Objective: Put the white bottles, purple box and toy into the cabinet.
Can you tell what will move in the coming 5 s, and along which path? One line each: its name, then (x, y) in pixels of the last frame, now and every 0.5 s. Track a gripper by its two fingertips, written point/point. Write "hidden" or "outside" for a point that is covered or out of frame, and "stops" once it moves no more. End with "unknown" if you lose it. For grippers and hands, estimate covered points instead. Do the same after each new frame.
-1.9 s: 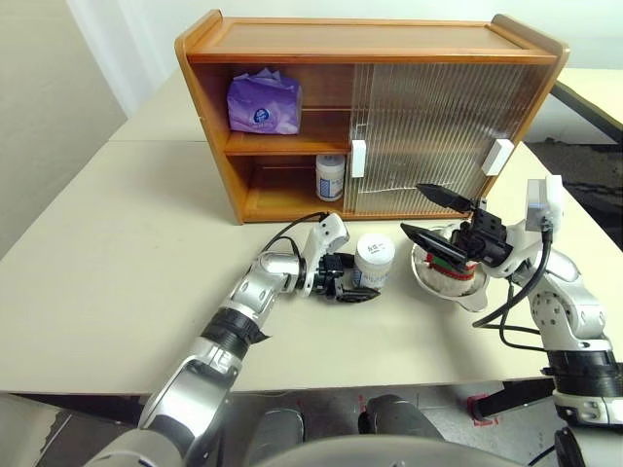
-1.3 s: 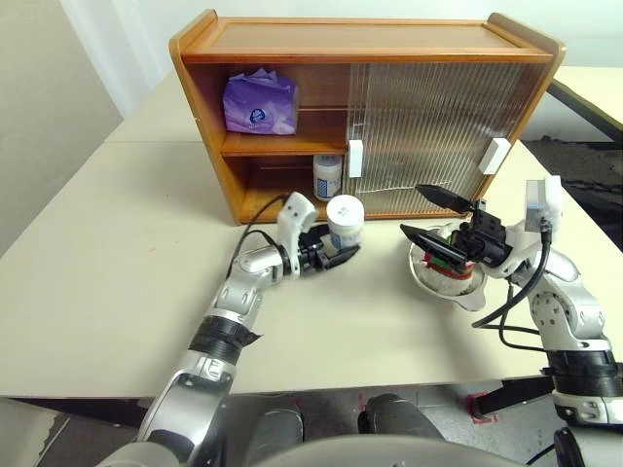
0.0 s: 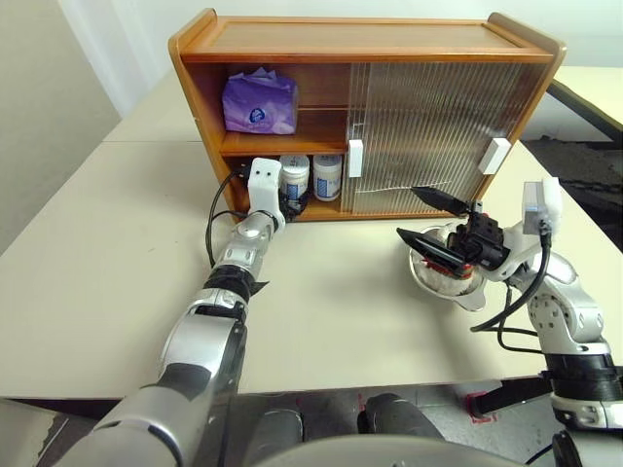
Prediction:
ribbed glass sliding door: (423, 139) (423, 139) (423, 139) (423, 139) (423, 139) (423, 139) (423, 139) (402, 139) (359, 139) (321, 139) (286, 139)
left gripper: (281, 178)/(309, 192) (275, 179)/(304, 191) (266, 182)/(303, 193) (261, 193)/(303, 204) (312, 204)/(319, 209) (384, 178)/(389, 180) (369, 161)/(374, 162) (348, 156)/(352, 158) (310, 155)/(314, 158) (274, 160)/(279, 163) (241, 166)/(247, 169)

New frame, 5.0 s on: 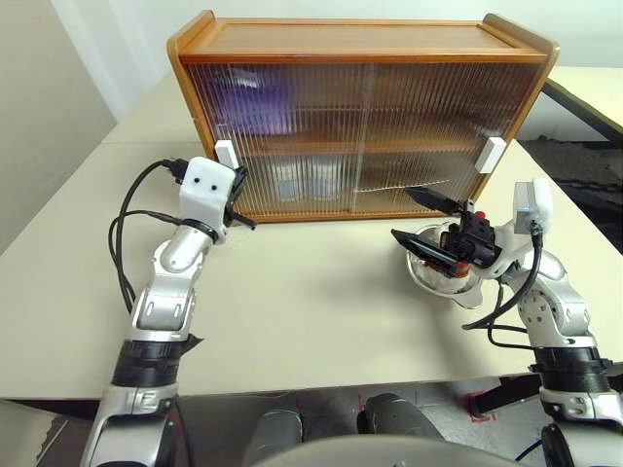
ribbed glass sliding door: (435, 139) (435, 139) (435, 139) (435, 139) (435, 139) (435, 139) (435, 139) (431, 139) (407, 139) (374, 140) (349, 140)
left gripper: (241, 166)/(247, 169) (283, 172)/(297, 184) (288, 190)/(312, 218) (262, 226)/(288, 265) (267, 232)/(289, 275) (269, 235)/(290, 280) (271, 238)/(290, 284) (270, 237)/(289, 282) (268, 239)/(287, 282) stops
right gripper: (404, 189)/(390, 230) (409, 193)/(398, 229) (437, 184)/(433, 202) (475, 152)/(474, 156) (491, 148)/(489, 152) (509, 148)/(506, 152) (521, 148)/(518, 153) (510, 154)/(507, 159) (485, 155)/(482, 160) (451, 156)/(448, 161) (424, 156)/(422, 161)

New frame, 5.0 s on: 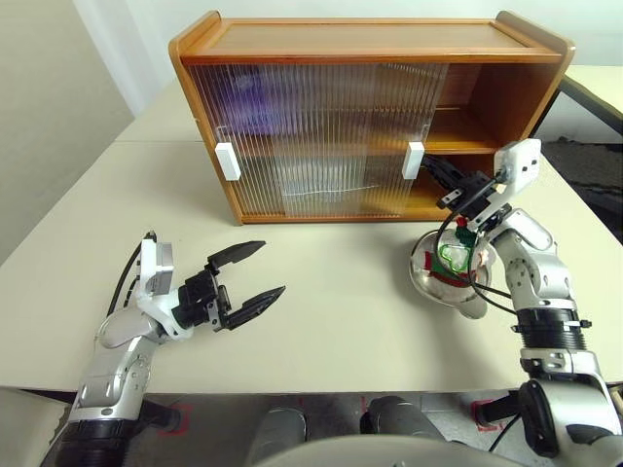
ribbed glass sliding door: (349, 140) (344, 140) (322, 140) (320, 140) stops
right gripper: (424, 156)/(422, 161) (420, 152)/(418, 156) (397, 152)/(395, 157) (385, 150)/(384, 154) (394, 145)/(393, 149) (392, 148)/(391, 152) (406, 151)/(405, 156) (388, 157)/(386, 161) (426, 148)/(416, 157) (492, 182)/(484, 204) (489, 224)/(476, 245)

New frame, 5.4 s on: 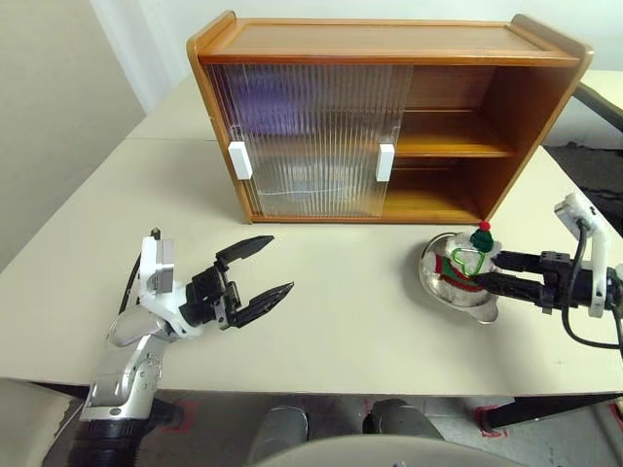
white plush toy with Christmas sweater: (465, 269) (460, 266) (456, 263) (460, 264) (468, 241) (466, 182) (465, 143) (462, 115) (456, 109) (452, 104) (448, 100)
left gripper: (274, 236)/(294, 282) (275, 232)/(295, 278) (274, 230)/(294, 277) (273, 231)/(292, 277) (271, 230)/(290, 275) (266, 223)/(288, 266) stops
right gripper: (487, 258)/(469, 278) (479, 256)/(461, 279) (470, 251)/(454, 269) (468, 250)/(458, 259) (477, 224)/(470, 231) (479, 168)/(471, 175) (477, 132)/(470, 138) (474, 104)/(467, 109) (467, 98)/(460, 102) (469, 95)/(447, 108) (473, 95)/(445, 116)

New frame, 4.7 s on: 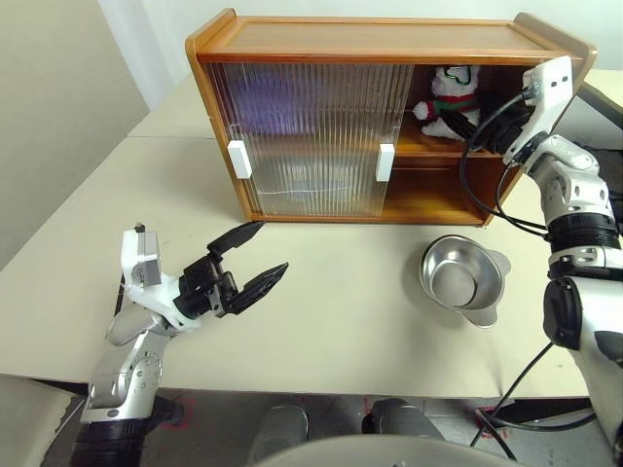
right gripper: (473, 93)/(440, 112) (473, 98)/(450, 120) (454, 110)/(441, 131) (408, 131)/(401, 143) (362, 151)/(360, 155) (369, 153)/(367, 157) (378, 154)/(376, 157) (372, 159)/(370, 162) (369, 166)/(367, 170) (370, 182)/(368, 186) (502, 228)/(501, 231)

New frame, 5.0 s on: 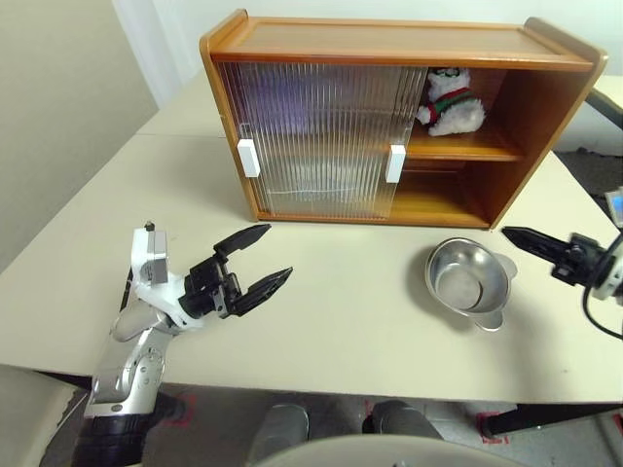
steel bowl: (466, 278) (464, 277) (462, 276) (460, 275) (451, 241) (442, 207) (432, 181) (423, 185) stops
right gripper: (502, 228)/(501, 231) (501, 237)/(500, 239) (494, 239)/(493, 242) (490, 242)/(489, 245) (482, 217)/(481, 221) (475, 192)/(473, 196) (467, 174)/(465, 178) (456, 185)/(454, 189) (453, 197)/(451, 204) (440, 216)/(439, 219) (415, 222)/(414, 225)

